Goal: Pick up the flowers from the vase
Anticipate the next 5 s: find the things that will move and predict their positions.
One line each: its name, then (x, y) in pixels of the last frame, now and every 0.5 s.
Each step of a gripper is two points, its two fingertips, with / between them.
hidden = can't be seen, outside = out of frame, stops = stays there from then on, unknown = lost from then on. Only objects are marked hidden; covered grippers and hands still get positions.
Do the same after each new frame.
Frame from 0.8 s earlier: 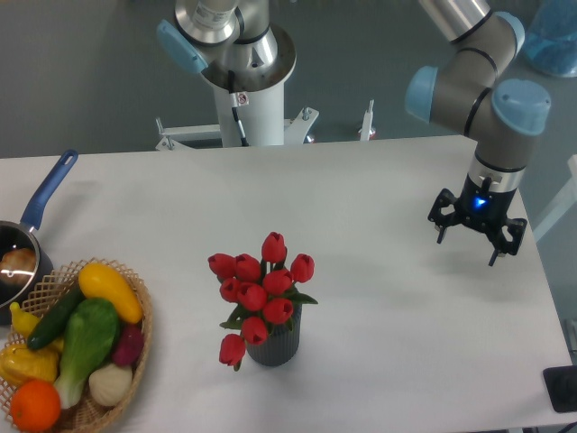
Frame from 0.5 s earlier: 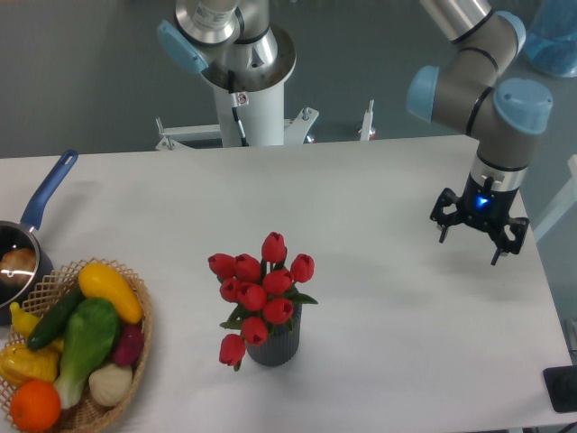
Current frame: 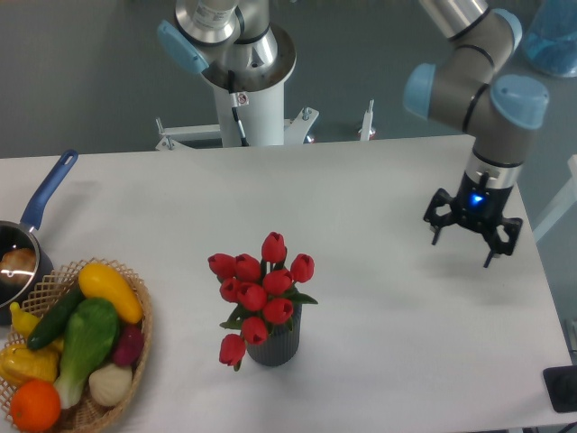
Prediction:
red tulip bouquet: (262, 296) (262, 296) (262, 296) (262, 296) (262, 296) (262, 296) (261, 297) (266, 295) (282, 280) (288, 241) (309, 195)
gripper: (489, 264)/(441, 243) (413, 252)/(369, 228) (368, 254)/(323, 226) (316, 265)/(274, 231) (304, 296)/(263, 257) (320, 306)/(277, 266) (284, 308)/(254, 277) (273, 297)/(273, 297) (291, 285)/(291, 285) (296, 242)/(296, 242) (291, 205)/(291, 205)

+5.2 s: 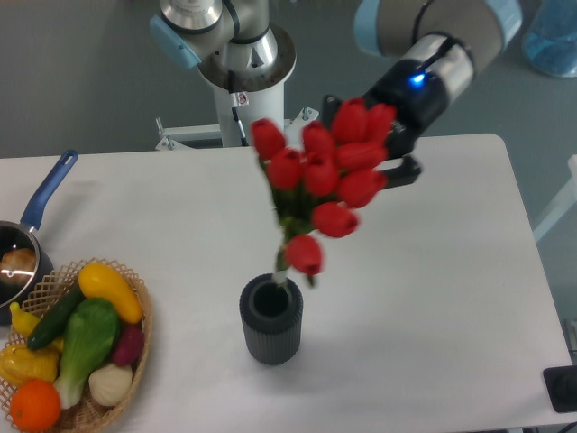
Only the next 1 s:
red tulip bouquet: (319, 180) (386, 225) (452, 270)
gripper: (311, 195)/(311, 195) (468, 198)/(468, 198) (476, 254)/(476, 254)

